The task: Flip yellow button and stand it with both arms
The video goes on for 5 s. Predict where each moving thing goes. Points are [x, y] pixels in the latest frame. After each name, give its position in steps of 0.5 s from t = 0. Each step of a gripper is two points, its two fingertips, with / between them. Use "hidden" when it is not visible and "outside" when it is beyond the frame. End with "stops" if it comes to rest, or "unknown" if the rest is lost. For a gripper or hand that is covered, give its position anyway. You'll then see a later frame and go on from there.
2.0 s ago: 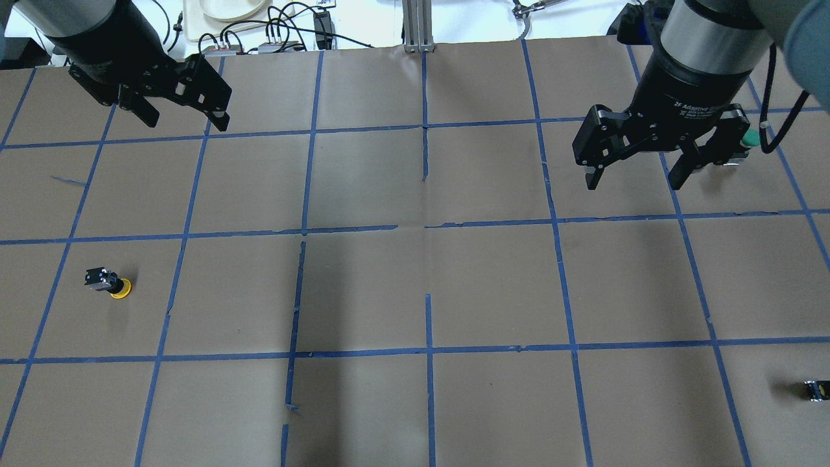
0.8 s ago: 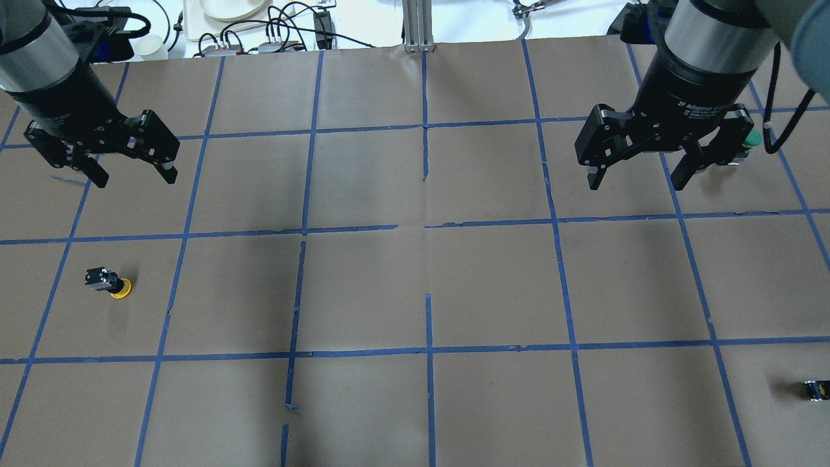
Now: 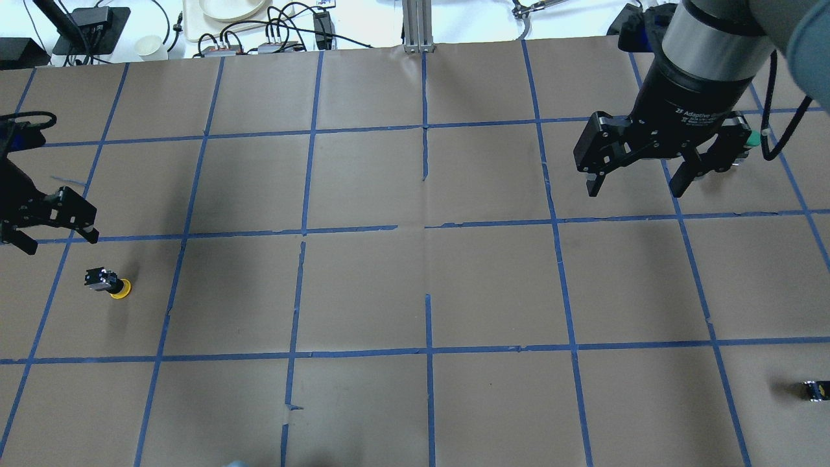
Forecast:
yellow push button: [108, 283] [108, 283] [108, 283] [108, 283] [124, 268] [226, 222] [311, 186] [350, 160] [393, 114] [399, 110] [398, 109]
robot's left gripper: [48, 264]/[102, 256] [67, 281]/[114, 275] [74, 284]/[117, 278] [86, 285]/[112, 282] [103, 269]/[123, 266] [201, 228]/[217, 222] [311, 185]/[322, 172] [371, 144]/[371, 123] [392, 128]/[388, 102] stops
robot's right gripper: [592, 190]/[668, 191] [592, 192]/[667, 193] [591, 195]/[665, 197] [596, 197]/[669, 198] [594, 200]/[668, 203] [591, 182]/[664, 199] [537, 150]/[591, 192] [518, 91]/[552, 152] [492, 45]/[518, 120] [445, 47]/[474, 127] [423, 58]/[454, 137]

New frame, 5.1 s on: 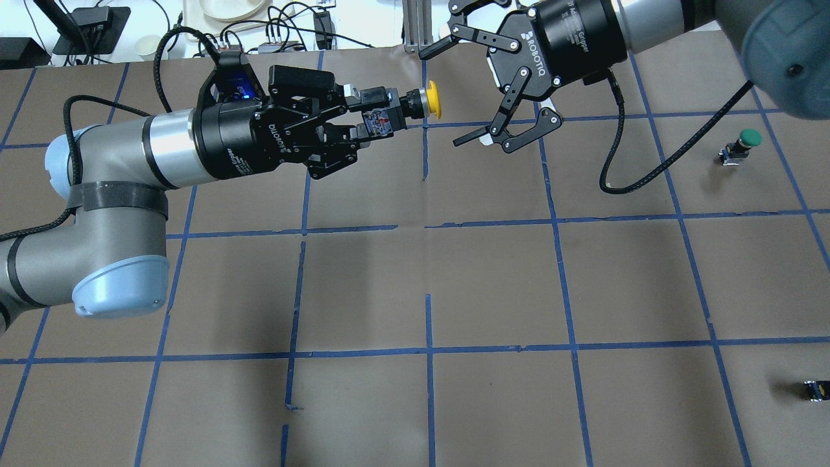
yellow push button: [398, 109] [398, 109] [398, 110] [398, 110] [405, 110] [426, 108] [506, 131] [617, 165] [719, 198] [757, 215] [776, 225]
robot's left gripper: [396, 126]/[391, 99] [396, 127]/[390, 100] [396, 127]/[390, 100] [396, 127]/[390, 100] [395, 129]/[388, 96] [384, 137]/[370, 73] [348, 94]/[347, 27] [325, 100]/[347, 45] [273, 118]/[314, 79] [181, 120]/[243, 104] [153, 135]/[220, 132]
robot's right gripper: [422, 60]/[453, 138] [418, 76]/[444, 142] [414, 75]/[437, 136] [415, 89]/[428, 125] [415, 89]/[428, 125] [427, 90]/[439, 124] [504, 89]/[517, 120] [614, 152]/[637, 172] [719, 185]/[747, 197] [753, 202]/[780, 213] [777, 206]/[802, 218]

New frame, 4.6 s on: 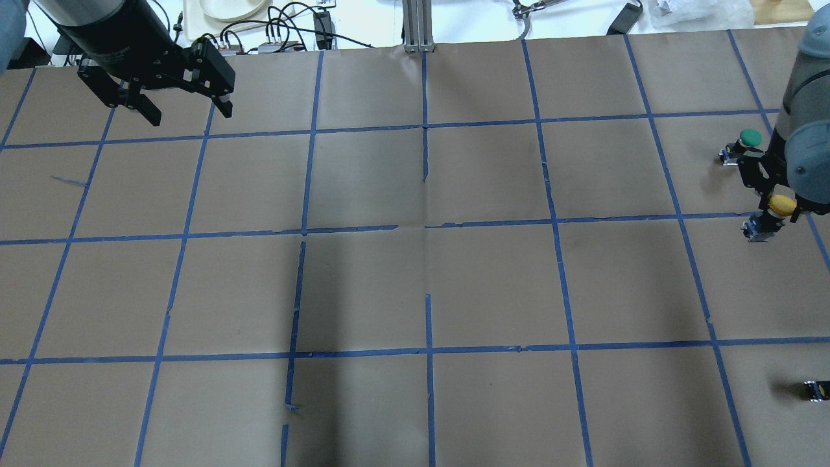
yellow push button: [768, 219] [779, 228] [789, 236] [788, 243] [784, 247] stops
robot's left gripper: [163, 123]/[228, 113] [153, 137]/[220, 135] [147, 137]/[215, 135] [142, 136]/[210, 133] stops
robot's right gripper: [764, 204]/[791, 215] [780, 209]/[805, 221] [787, 221]/[810, 233] [785, 227]/[808, 238] [781, 231]/[804, 243] [779, 232]/[802, 244] [774, 229]/[807, 246] [767, 215]/[821, 242] [743, 191]/[804, 214] [686, 162]/[754, 179] [618, 179]/[694, 197]

